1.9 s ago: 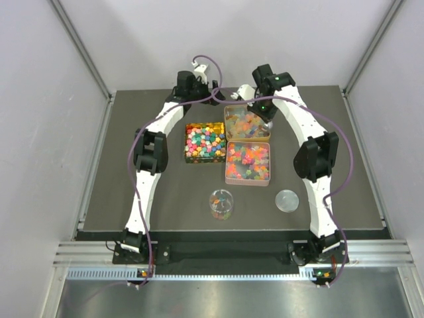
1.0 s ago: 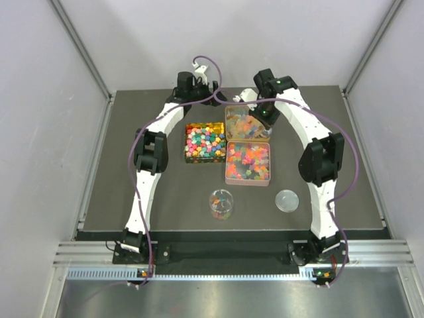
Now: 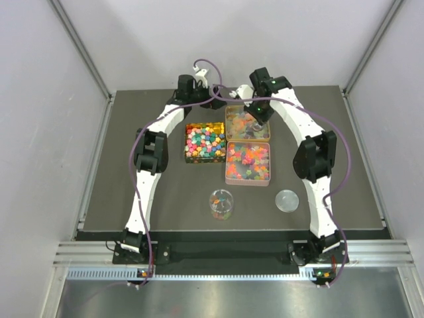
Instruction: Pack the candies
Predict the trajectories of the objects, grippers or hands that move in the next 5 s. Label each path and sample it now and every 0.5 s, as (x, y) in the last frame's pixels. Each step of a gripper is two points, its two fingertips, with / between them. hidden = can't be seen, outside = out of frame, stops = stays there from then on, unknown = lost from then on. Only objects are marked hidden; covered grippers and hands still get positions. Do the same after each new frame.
metal scoop: (258, 127) (254, 131) (253, 129) (254, 131) (256, 124) (255, 130) (250, 132) (247, 128) (243, 126) (249, 109) (253, 109)
robot's left gripper: (214, 100)/(226, 102) (214, 100)/(226, 103) (214, 100)/(226, 103) (214, 106)/(226, 108) (214, 103)/(226, 105) (212, 102)/(224, 105) (208, 98)/(220, 101) (210, 102)/(221, 105) (210, 92)/(222, 96) (204, 98)/(218, 102) (204, 102)/(217, 105)
robot's right gripper: (261, 125)/(262, 124) (268, 136)/(268, 135) (271, 132)/(272, 131) (278, 138)/(279, 137) (282, 128)/(282, 127) (280, 132)/(281, 131) (276, 138)/(276, 137) (272, 135)/(273, 134) (268, 133)/(268, 132) (282, 109)/(282, 108) (283, 97)/(282, 96)

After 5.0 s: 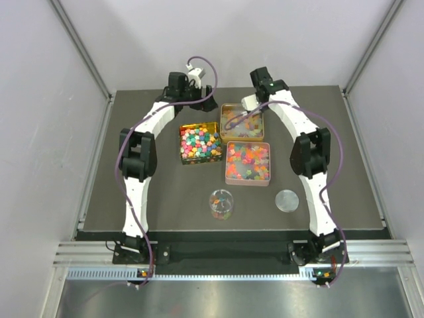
metal scoop: (254, 109) (254, 111) (247, 120) (244, 125) (244, 127) (248, 126) (251, 125) (248, 126) (243, 128) (240, 129) (238, 124)
robot's left gripper: (204, 102)/(217, 106) (204, 108)/(218, 111) (205, 107)/(218, 110) (205, 109)/(217, 112) stops
robot's right gripper: (283, 98)/(282, 96) (279, 95)/(278, 93) (269, 98)/(268, 97) (267, 106)/(266, 104) (260, 107)/(259, 106) (263, 105)/(262, 104) (275, 106)/(274, 105) (265, 104)/(264, 103) (260, 109)/(259, 108) (257, 115)/(256, 114) (260, 120)/(259, 119)

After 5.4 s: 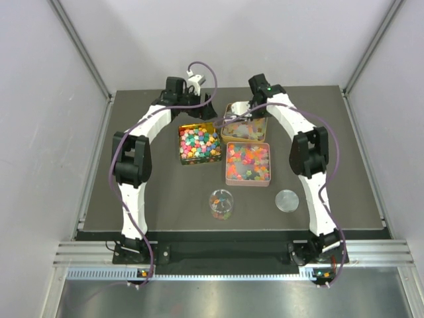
metal scoop: (237, 117) (236, 106) (237, 106) (237, 103) (237, 100) (237, 101) (236, 107) (238, 105) (239, 102) (240, 103) (239, 108)
robot's left gripper: (205, 111)/(217, 115) (217, 102)/(229, 107) (220, 105)/(226, 107) (221, 106)/(227, 108) (220, 107)/(226, 110) (217, 102)/(223, 105) (219, 103)/(226, 106) (223, 104)/(229, 107) (219, 97)/(228, 101) (206, 97)/(217, 100) (204, 110)/(214, 111)
robot's right gripper: (265, 114)/(265, 113) (264, 107)/(264, 105) (264, 109)/(264, 108) (258, 101)/(258, 99) (257, 98)/(257, 97) (257, 103)/(257, 101) (253, 112)/(253, 110) (246, 103)/(246, 102) (247, 101)/(247, 99) (257, 111)/(257, 109) (262, 109)/(261, 107)

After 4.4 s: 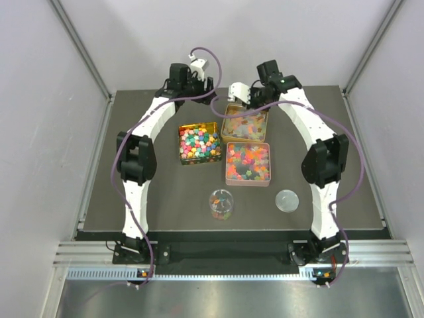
yellow tin of gummy candies: (244, 124) (244, 124) (245, 123) (245, 122) (245, 122) (245, 122) (245, 122) (245, 125) (243, 129) (238, 129) (237, 131)
metal scoop: (240, 102) (239, 108) (238, 110) (238, 113) (239, 114) (243, 114) (247, 118) (250, 126) (246, 130) (241, 130) (240, 133)
robot's left gripper: (207, 94)/(218, 98) (204, 109)/(214, 111) (205, 111)/(214, 113) (208, 106)/(217, 107) (209, 113)/(219, 113) (211, 113)/(220, 114) (213, 118)/(223, 118) stops
robot's right gripper: (255, 108)/(255, 107) (261, 109)/(261, 107) (259, 108)/(259, 107) (251, 110)/(251, 108) (246, 115)/(246, 114) (252, 115)/(252, 114) (262, 115)/(261, 113) (266, 124)/(265, 122) (264, 123)/(263, 122) (261, 128)/(261, 126) (259, 123)/(258, 121)

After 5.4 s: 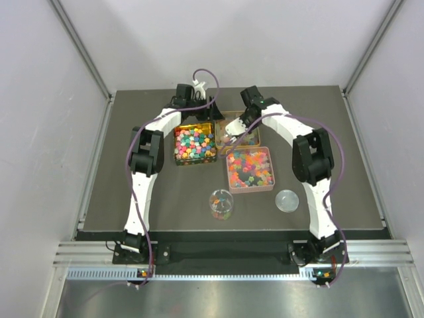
metal scoop: (238, 134) (234, 133) (232, 134) (229, 133) (226, 131) (227, 126) (229, 150) (228, 186) (225, 197) (227, 197) (217, 185)
robot's left gripper: (216, 118)/(224, 118) (217, 117)/(225, 116) (216, 113)/(224, 113) (215, 112)/(222, 111) (212, 103)/(222, 104) (195, 81)/(208, 84) (178, 102)/(193, 106) (161, 124)/(178, 129) (150, 132)/(168, 136) (146, 135)/(164, 138) (166, 145)/(176, 147)
robot's right gripper: (255, 119)/(253, 118) (253, 113)/(251, 112) (248, 121)/(247, 120) (250, 121)/(249, 120) (252, 129)/(252, 128) (257, 127)/(257, 125) (267, 136)/(267, 134) (268, 175)/(267, 173) (265, 167)/(264, 166) (263, 164)/(261, 163) (255, 159)/(254, 157)

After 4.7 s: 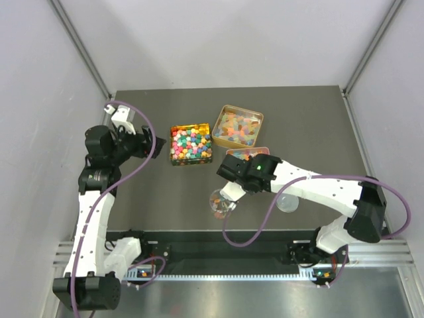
metal scoop: (227, 197) (210, 176) (192, 165) (182, 153) (182, 137) (183, 129) (194, 137) (199, 134) (206, 139) (213, 144) (212, 147)
robot's left gripper: (147, 136)/(165, 139) (175, 149)/(182, 151) (182, 144)/(189, 145) (183, 143)/(190, 145) (184, 129)/(191, 131) (184, 128)/(192, 129) (161, 111)/(174, 114) (173, 123)/(183, 123) (166, 106)/(179, 106) (168, 113)/(180, 112) (167, 135)/(179, 133)
robot's right gripper: (260, 161)/(258, 159) (249, 158)/(248, 156) (232, 145)/(232, 143) (228, 137)/(227, 135) (220, 130)/(220, 127) (205, 126)/(205, 123) (220, 134)/(221, 132) (225, 129)/(225, 126) (217, 133)/(217, 130) (223, 142)/(223, 140) (219, 144)/(218, 142)

